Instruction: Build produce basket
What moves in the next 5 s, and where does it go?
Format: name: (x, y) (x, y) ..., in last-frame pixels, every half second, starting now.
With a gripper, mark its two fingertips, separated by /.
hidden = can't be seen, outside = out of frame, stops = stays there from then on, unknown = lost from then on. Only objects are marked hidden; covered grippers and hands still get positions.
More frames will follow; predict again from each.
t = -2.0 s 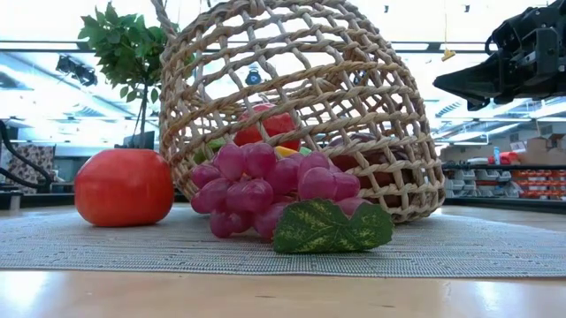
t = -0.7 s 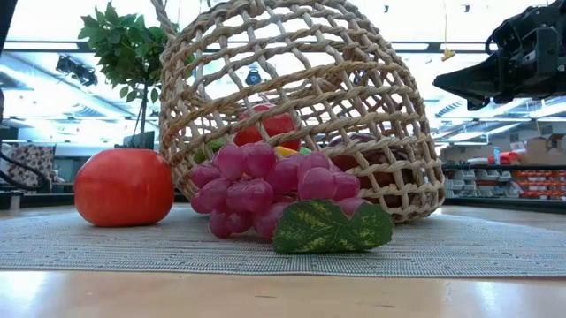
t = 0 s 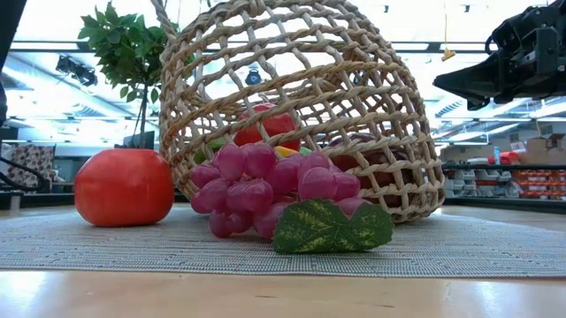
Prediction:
yellow-red peach: hidden hidden hidden hidden hidden hidden hidden hidden (275, 24) (280, 58) (287, 81)
left gripper: outside outside outside outside outside outside outside outside (276, 11)/(273, 25) (283, 53)/(278, 60) (288, 74)/(284, 83)

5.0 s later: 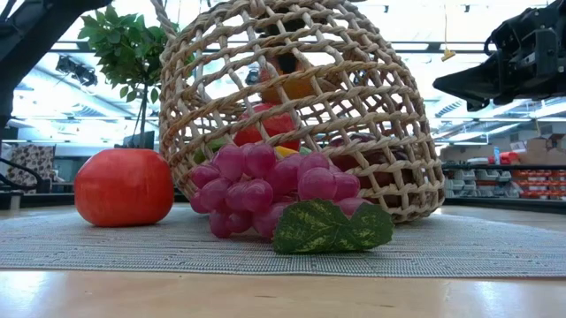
yellow-red peach: (287, 81) (292, 95) (293, 98) (295, 99) (297, 99) (303, 104) (315, 114) (326, 124) (333, 130) stops
left gripper: (288, 74)/(284, 83) (294, 95)/(288, 97) (294, 99)/(289, 101) (299, 98)/(287, 99) (303, 98)/(286, 98) (305, 97)/(285, 97) outside outside outside outside outside

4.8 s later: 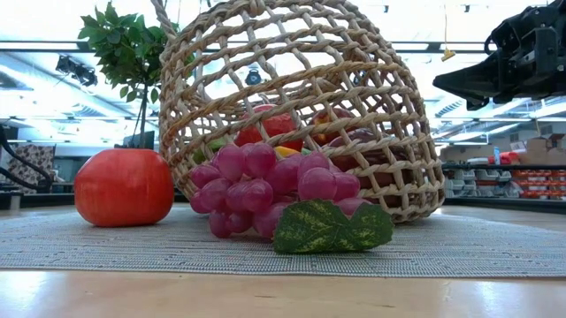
red tomato: (124, 187) (124, 187) (124, 187) (124, 187) (124, 187) (124, 187) (126, 188) (106, 172) (60, 0) hidden hidden
left gripper: outside outside outside (127, 138)/(116, 98) (145, 158)/(141, 152) (135, 193)/(139, 180) (134, 212)/(139, 194) (103, 192)/(121, 175) (71, 58)/(83, 35) outside outside

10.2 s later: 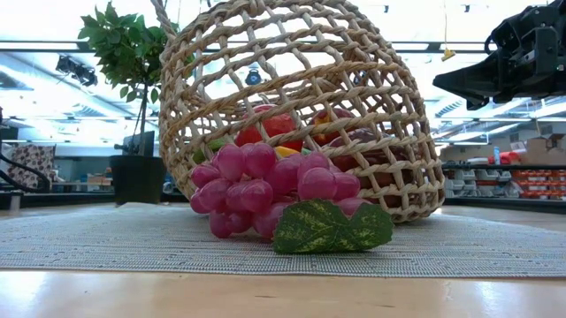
red tomato: hidden hidden hidden hidden hidden hidden hidden (250, 47) (264, 81) (278, 116) (286, 136)
left gripper: outside outside outside outside outside outside outside (247, 27)/(250, 40) (262, 42)/(253, 47) (277, 57)/(255, 54) (280, 34)/(256, 28)

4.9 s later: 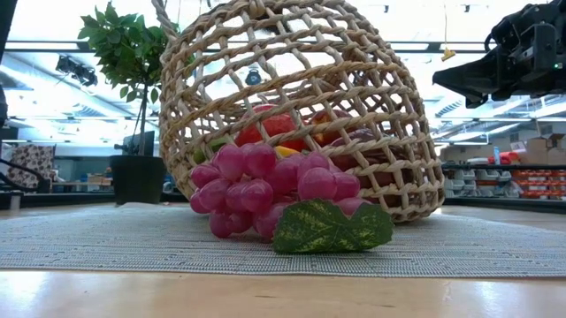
left gripper: (280, 34)/(256, 28) outside outside outside outside (134, 64)/(130, 58) (139, 58)/(136, 54) (143, 56)/(139, 53) (143, 59)/(140, 56) (143, 59)/(139, 57) (143, 62)/(137, 62)

